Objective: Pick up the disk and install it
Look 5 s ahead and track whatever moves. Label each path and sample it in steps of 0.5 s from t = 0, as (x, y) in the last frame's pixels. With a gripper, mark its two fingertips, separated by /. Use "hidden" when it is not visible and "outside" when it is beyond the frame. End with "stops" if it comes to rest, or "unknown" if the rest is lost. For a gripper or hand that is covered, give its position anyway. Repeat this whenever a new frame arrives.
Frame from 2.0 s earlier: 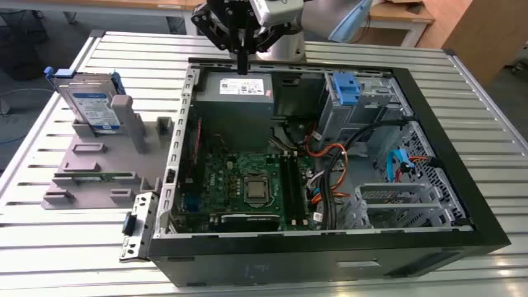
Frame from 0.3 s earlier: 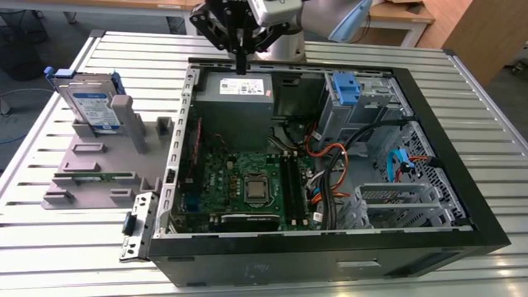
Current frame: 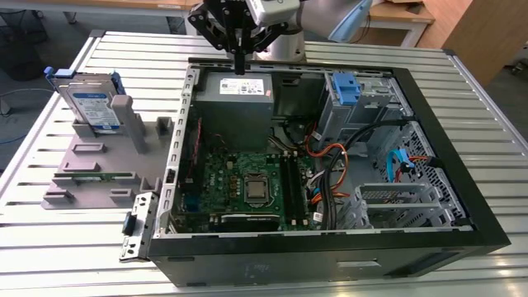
gripper: (239, 72)/(239, 72) (237, 72)/(237, 72) (237, 72)/(236, 72) (235, 72)/(235, 72) (231, 72)/(231, 72) (230, 72)/(230, 72) (230, 72)/(230, 72) (229, 72)/(229, 72) (226, 72)/(225, 72) stops

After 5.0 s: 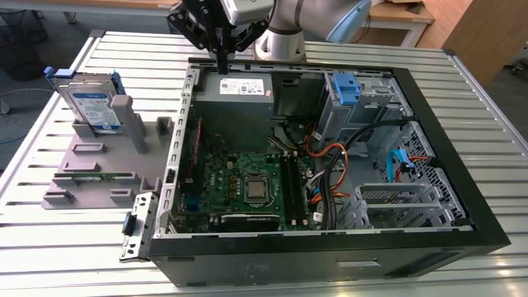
gripper: (223, 72)/(223, 72) (223, 72)/(223, 72) (221, 72)/(220, 72) (217, 72)/(217, 72) (215, 72)/(214, 72) (214, 72)/(214, 72) (213, 72)/(213, 72) (213, 72)/(213, 72) (212, 72)/(211, 72) (209, 72)/(208, 72) (205, 72)/(204, 71)

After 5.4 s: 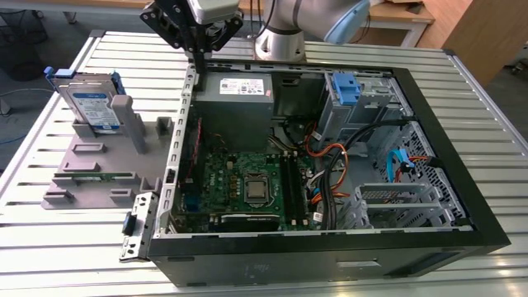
gripper: (202, 71)/(201, 71) (199, 71)/(199, 71) (199, 71)/(198, 71) (198, 71)/(197, 71) (195, 71)/(195, 71) (190, 71)/(190, 71) (185, 71)/(184, 71) (179, 71)/(179, 71) stops

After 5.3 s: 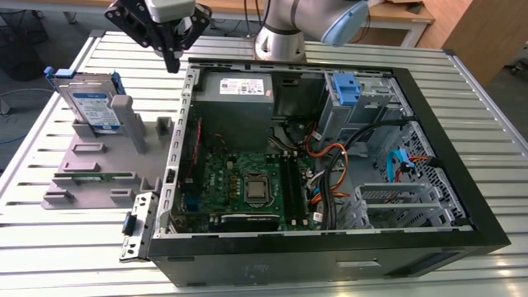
gripper: (174, 71)/(174, 71) (170, 70)/(170, 70) (166, 70)/(166, 70) (161, 70)/(161, 70) (158, 70)/(157, 70) (157, 70)/(157, 70) (157, 70)/(156, 70) (155, 70)/(154, 70) stops

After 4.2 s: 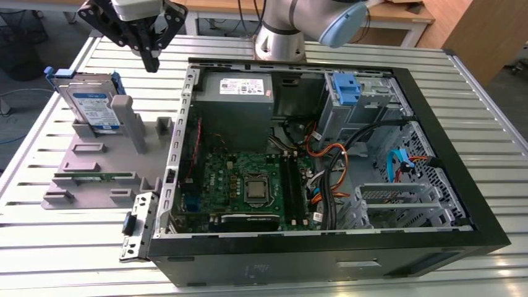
gripper: (154, 70)/(153, 70) (152, 70)/(152, 70) (151, 70)/(151, 70) (151, 70)/(150, 70) (150, 70)/(150, 70) (148, 70)/(147, 70) (143, 70)/(143, 70) (141, 70)/(140, 70) (141, 70)/(140, 70) (140, 70)/(139, 70) (136, 70)/(136, 70)

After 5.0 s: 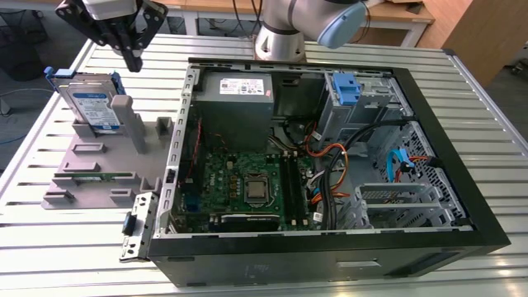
gripper: (136, 70)/(136, 70) (132, 70)/(132, 70) (128, 70)/(127, 70) (122, 70)/(122, 70) (115, 70)/(115, 70) (109, 69)/(108, 69) (104, 68)/(104, 68) (101, 66)/(100, 66) (97, 65)/(97, 65) stops

